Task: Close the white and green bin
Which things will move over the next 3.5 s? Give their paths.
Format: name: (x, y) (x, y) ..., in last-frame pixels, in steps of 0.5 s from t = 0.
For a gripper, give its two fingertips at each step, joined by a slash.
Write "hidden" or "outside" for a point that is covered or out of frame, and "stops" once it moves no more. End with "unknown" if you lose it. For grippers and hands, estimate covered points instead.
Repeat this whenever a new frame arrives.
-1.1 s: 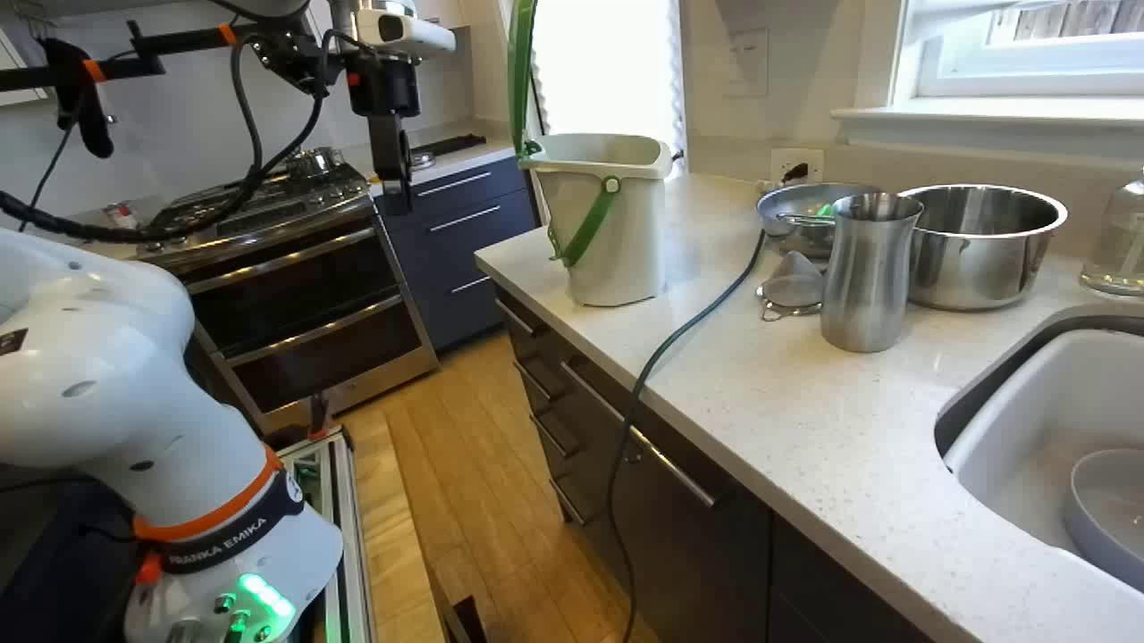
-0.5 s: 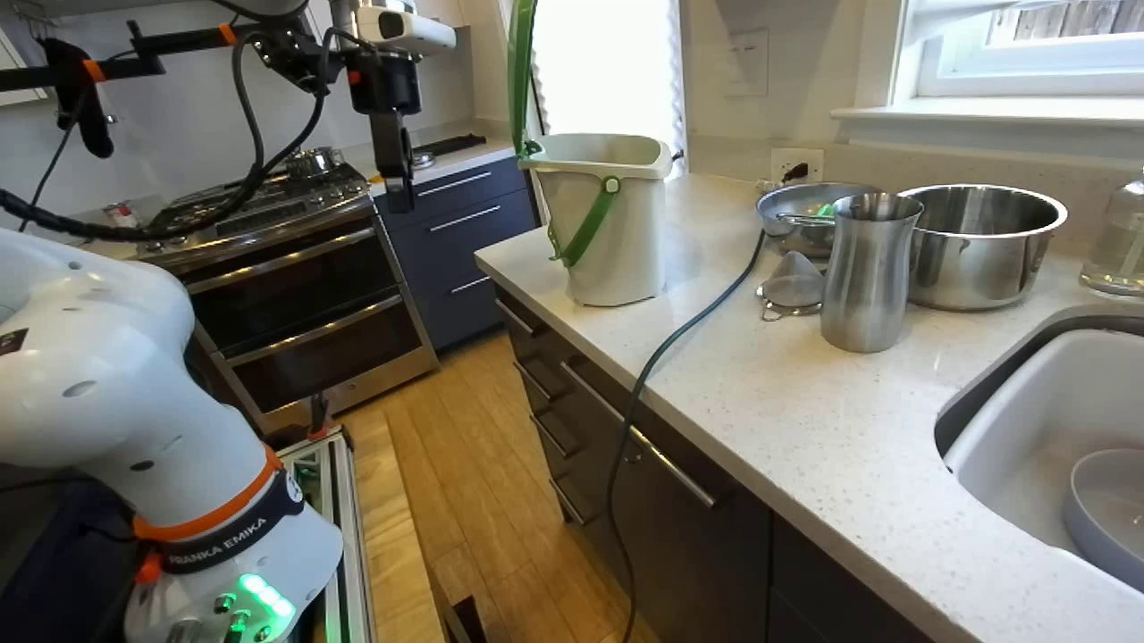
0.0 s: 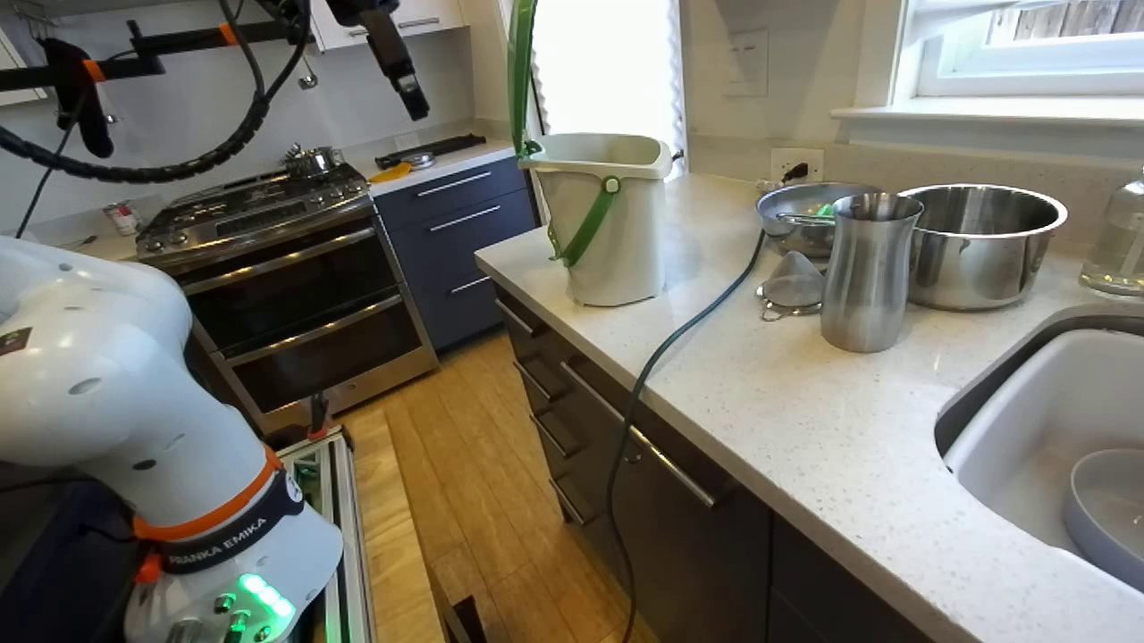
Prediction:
green bin lid: (522, 64) (522, 64) (522, 64) (530, 73) (568, 117) (599, 152) stops
black robot gripper: (415, 120)/(425, 113) (431, 88)/(443, 83) (448, 57)/(461, 53) (465, 34)/(481, 30) (486, 41)/(507, 37) (504, 42)/(529, 38) (514, 23)/(537, 16) (518, 20)/(542, 12)

